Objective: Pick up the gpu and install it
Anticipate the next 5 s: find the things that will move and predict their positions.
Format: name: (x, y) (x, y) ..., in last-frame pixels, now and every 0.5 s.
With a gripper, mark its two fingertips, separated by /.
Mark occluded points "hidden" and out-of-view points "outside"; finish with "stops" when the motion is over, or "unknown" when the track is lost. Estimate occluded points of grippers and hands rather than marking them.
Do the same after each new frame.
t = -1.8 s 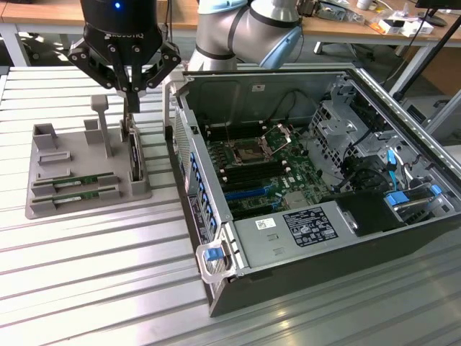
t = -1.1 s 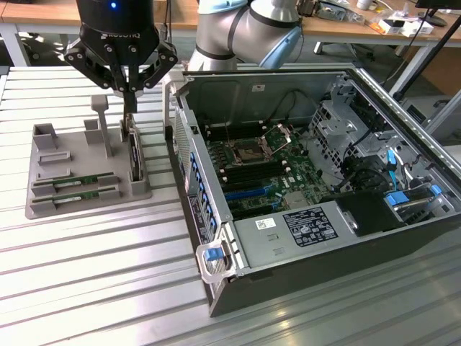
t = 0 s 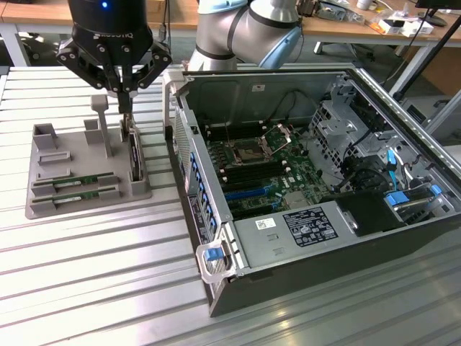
gripper: (127, 108)/(126, 108) (126, 108)/(125, 108) (124, 108)/(124, 108) (123, 108)/(123, 108) (122, 108)/(122, 108) (120, 108)/(119, 108) (116, 108)/(116, 108) (113, 108)/(113, 108) (109, 109)/(108, 109) (99, 109)/(98, 109) (96, 109)/(96, 109)

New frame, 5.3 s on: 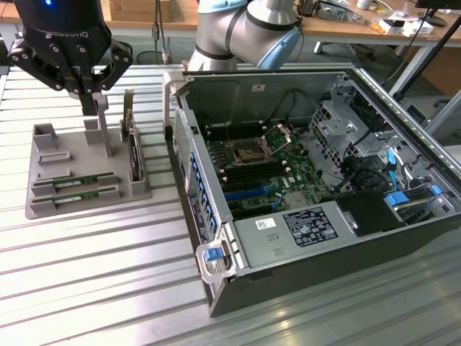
gripper: (92, 110)/(92, 110) (88, 110)/(87, 110) (85, 110)/(84, 110) stops

